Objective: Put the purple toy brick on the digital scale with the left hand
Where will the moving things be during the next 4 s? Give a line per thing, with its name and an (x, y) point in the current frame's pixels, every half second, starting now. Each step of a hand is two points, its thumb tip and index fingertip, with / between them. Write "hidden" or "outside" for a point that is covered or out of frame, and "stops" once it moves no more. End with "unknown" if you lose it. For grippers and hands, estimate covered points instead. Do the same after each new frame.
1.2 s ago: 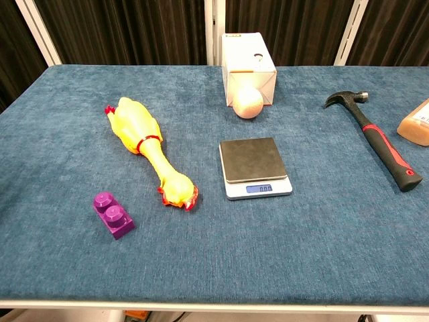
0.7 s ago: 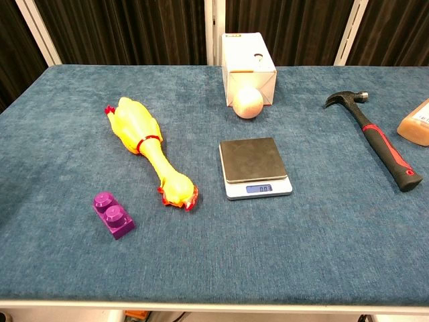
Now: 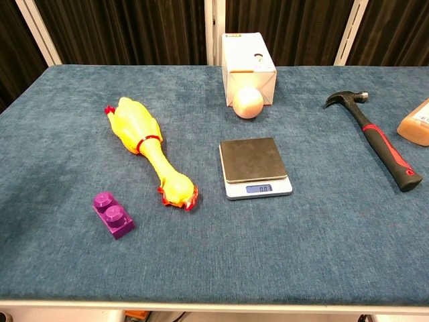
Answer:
purple toy brick: (113, 215) (113, 215) (113, 215) (113, 215) (112, 215) (111, 195) (153, 124) (225, 133) (249, 141)
white and black robot hand: outside (32, 235)/(102, 144) (77, 249)/(139, 177) (93, 248)/(137, 196) (103, 241)/(127, 209) (116, 212)/(123, 186) (157, 142)/(163, 113) (230, 147)/(235, 124) (256, 154)/(261, 132)

